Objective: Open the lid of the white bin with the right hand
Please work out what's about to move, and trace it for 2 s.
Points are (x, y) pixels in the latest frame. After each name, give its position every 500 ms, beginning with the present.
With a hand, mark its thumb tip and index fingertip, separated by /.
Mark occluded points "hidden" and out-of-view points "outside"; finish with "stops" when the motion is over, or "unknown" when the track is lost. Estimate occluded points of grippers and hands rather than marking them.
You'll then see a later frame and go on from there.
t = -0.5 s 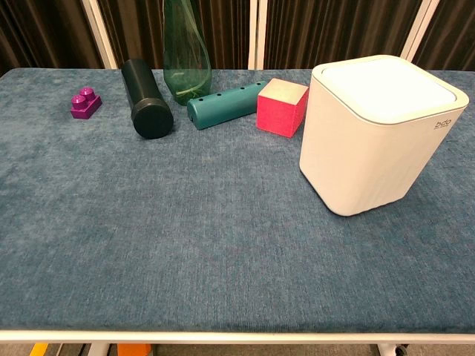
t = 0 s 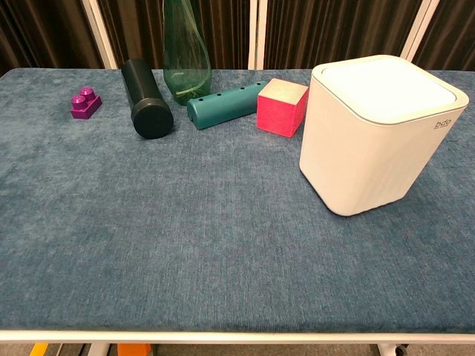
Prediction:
white bin lid: (388, 87) (387, 87) (385, 88) (386, 71) (364, 40)
black robot hand: outside (468, 98)/(437, 76) (449, 117)/(408, 97) (474, 96)/(426, 71) outside

